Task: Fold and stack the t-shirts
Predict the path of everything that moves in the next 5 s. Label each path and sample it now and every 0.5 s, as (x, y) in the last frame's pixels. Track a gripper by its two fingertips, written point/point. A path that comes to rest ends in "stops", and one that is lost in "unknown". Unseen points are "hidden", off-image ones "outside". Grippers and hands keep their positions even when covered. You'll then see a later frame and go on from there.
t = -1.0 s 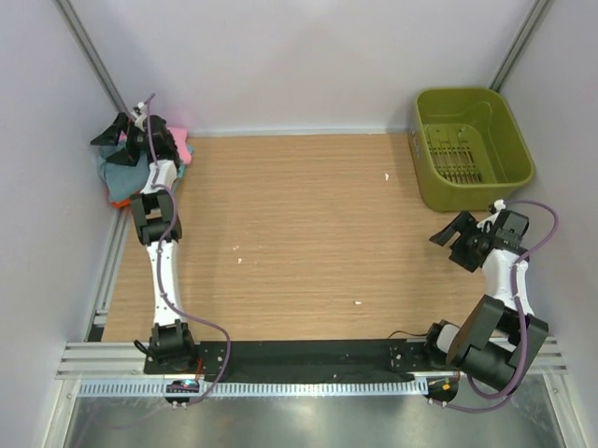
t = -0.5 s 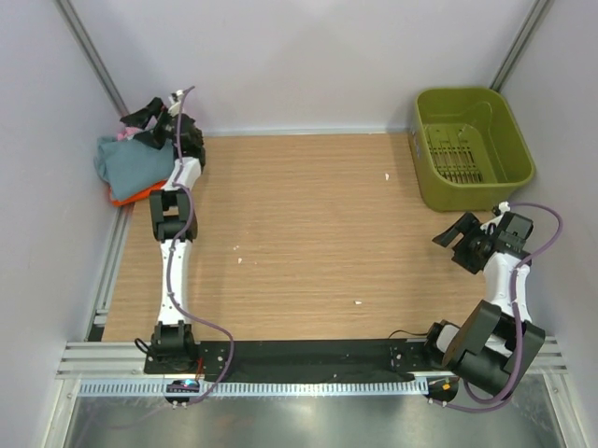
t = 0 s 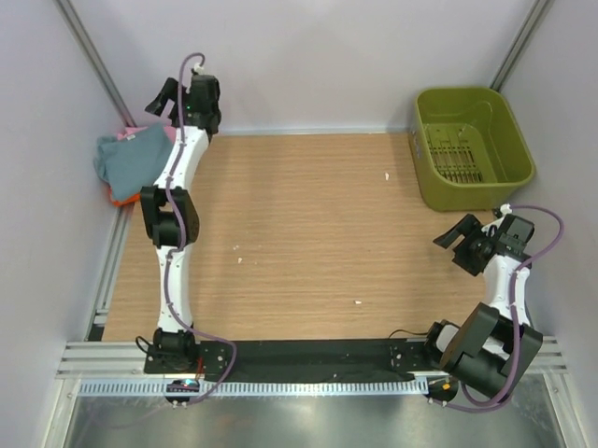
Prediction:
robot's left gripper: (148, 111)/(172, 124) (163, 157)/(188, 164) (156, 144)/(184, 146) (154, 150)/(178, 151) (160, 151)/(181, 151) (169, 159)/(171, 159) (172, 166)/(172, 166) (168, 163)/(169, 163) (140, 149)/(170, 152) (111, 149)/(141, 150) (181, 148)/(216, 148)
robot's right gripper: (436, 241)/(453, 258) (436, 238)/(453, 256) (417, 202)/(435, 215) (404, 184)/(422, 195) (401, 188)/(418, 199) (401, 187)/(418, 199) (401, 190)/(418, 201) (401, 192)/(418, 204) (413, 197)/(429, 211) (424, 199)/(440, 214) (437, 197)/(464, 211)

